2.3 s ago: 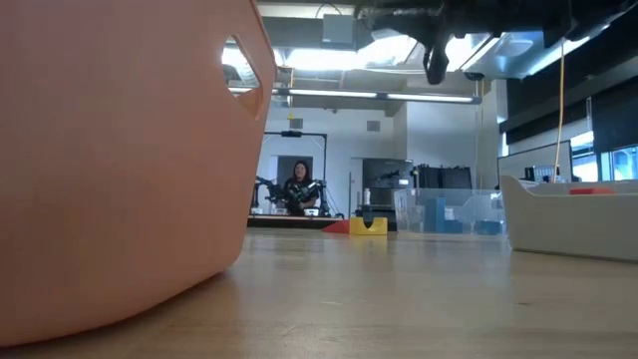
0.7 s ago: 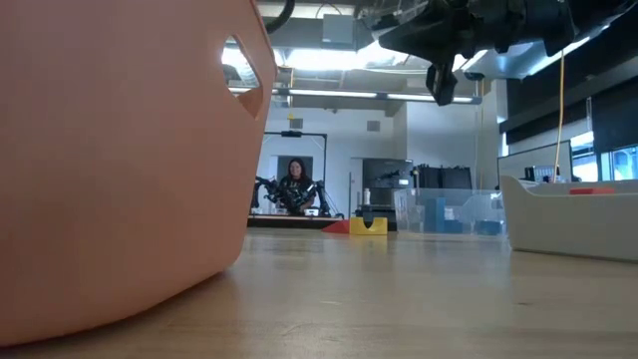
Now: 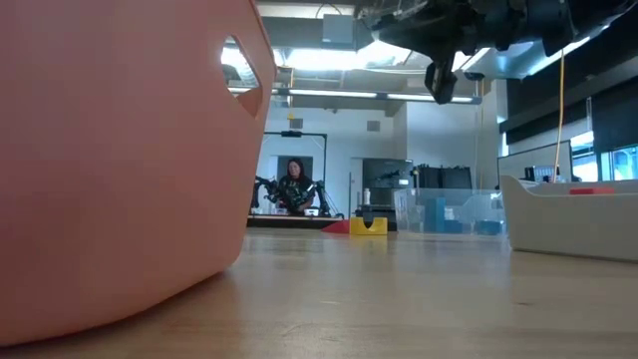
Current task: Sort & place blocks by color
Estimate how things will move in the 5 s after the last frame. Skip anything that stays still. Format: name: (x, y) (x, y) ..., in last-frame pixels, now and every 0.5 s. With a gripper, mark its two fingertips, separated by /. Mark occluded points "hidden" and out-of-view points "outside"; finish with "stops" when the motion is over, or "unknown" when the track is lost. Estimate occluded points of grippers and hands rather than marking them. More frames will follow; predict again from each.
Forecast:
yellow arch block: (368, 226) (368, 226) (368, 226) (368, 226) (369, 225) (371, 224) (367, 203) (341, 109) (315, 14) (291, 11) (275, 12)
robot's left gripper: (112, 87)/(25, 26) (244, 5)/outside (244, 13)/outside (244, 9)/outside (243, 11)/outside (243, 13)/outside (241, 10)/outside (242, 4)/outside (259, 20)/outside (288, 18)/outside (287, 13)/outside
robot's right gripper: (380, 38)/(380, 38) (371, 18)/(371, 18) (364, 27)/(364, 27) (341, 137)/(348, 141) (343, 206)/(367, 209) (344, 221)/(364, 222) (353, 203)/(355, 203) (350, 15)/(350, 21) outside outside outside

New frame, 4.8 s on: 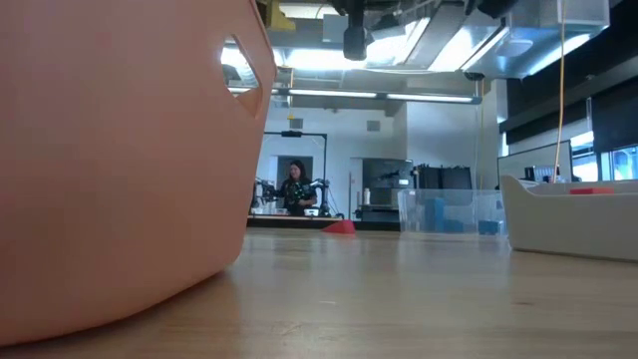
robot's left gripper: (286, 19)/outside (287, 12)/(290, 3) (229, 4)/outside outside outside (53, 82)/outside (59, 185)/(2, 176) (82, 180)/outside (205, 19)/outside (227, 18)/outside (222, 19)/outside
robot's right gripper: outside outside (334, 29)/(339, 42) (410, 43)/(416, 54) (413, 37)/(417, 48) (415, 45)/(419, 55) (422, 54)/(426, 63) (422, 54)/(426, 63) (421, 54)/(426, 63) (422, 55)/(426, 64) (426, 76)/(431, 86)

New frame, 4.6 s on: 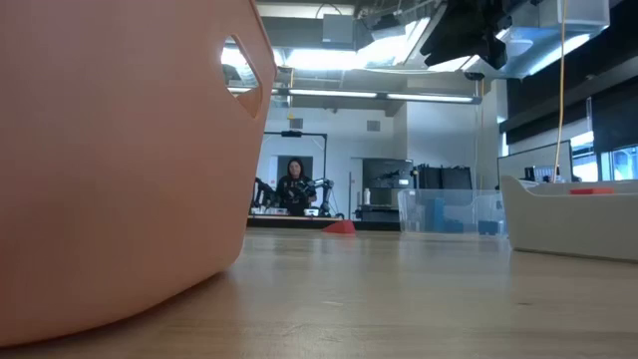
robot's left gripper: (222, 23)/outside (222, 20)/outside (221, 20)/outside (221, 20)/outside (193, 55)/(197, 31) (81, 191)/(101, 190) (93, 213)/(115, 215) (92, 226)/(112, 231) (108, 223)/(117, 224) (261, 46)/(262, 29) outside
robot's right gripper: (422, 55)/(426, 64) (425, 76)/(430, 85) (418, 74)/(418, 75) (417, 65)/(430, 94) (417, 59)/(427, 91) (416, 57)/(426, 90) (414, 59)/(425, 90) (414, 59)/(426, 90) (414, 59)/(426, 90) (392, 24)/(403, 63) outside

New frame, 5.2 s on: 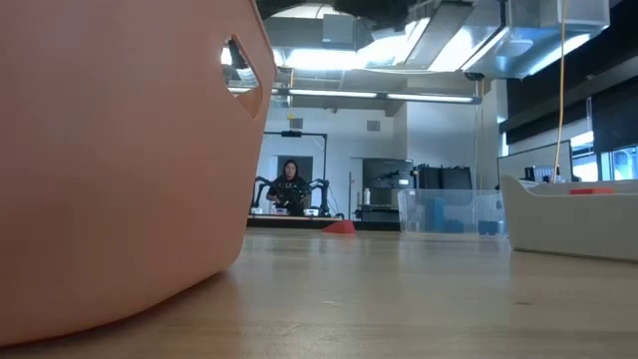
red block: hidden (302, 0) (302, 1) (302, 0) (304, 2) (306, 4) (340, 11) (436, 42) (552, 114) (579, 182) hidden
orange-red block: (592, 203) (592, 203) (592, 203) (592, 203) (592, 203) (592, 203) (592, 203) (592, 203) (592, 203) (595, 203) (606, 203)
robot's left gripper: outside (308, 5)/outside (308, 8)/outside (308, 6)/outside (315, 13)/outside (315, 13)/outside (310, 17)/outside (262, 53)/(266, 19) (230, 54)/(237, 31) stops
robot's right gripper: outside/(336, 5) outside/(302, 10) outside/(300, 12) outside/(300, 11) outside/(300, 12) outside/(297, 5) outside/(312, 3) (410, 28)/(413, 42) (536, 123)/(547, 134) (549, 197)/(570, 202) (548, 194)/(576, 201)

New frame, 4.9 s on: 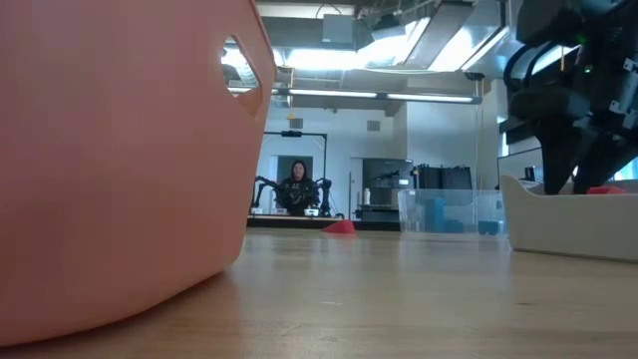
red block: hidden hidden hidden hidden hidden hidden hidden (457, 82) (374, 39) (341, 3) hidden
robot's left gripper: (229, 53)/(236, 31) (229, 54)/(237, 33) (229, 53)/(237, 31) (230, 52)/(237, 30) (230, 50)/(238, 27) (230, 50)/(238, 27) (230, 50)/(238, 27) (234, 43)/(239, 17) (261, 16)/(263, 2) (313, 12)/(308, 17) outside/(341, 5)
robot's right gripper: (547, 196)/(574, 202) (544, 198)/(574, 207) (530, 225)/(572, 231) (525, 242)/(571, 246) (538, 243)/(563, 245) (547, 241)/(570, 243) (539, 196)/(559, 201) (451, 71)/(460, 87) (371, 30)/(378, 53) outside/(344, 12) outside

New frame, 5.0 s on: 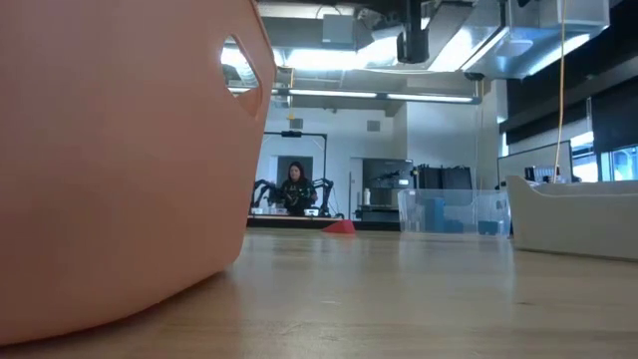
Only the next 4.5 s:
robot's left gripper: outside/(341, 5) outside outside outside outside outside outside (157, 57)/(149, 41) (198, 72)/(198, 62) (198, 71)/(197, 61)
robot's right gripper: outside outside outside outside outside outside outside/(380, 20) outside/(382, 33) stops

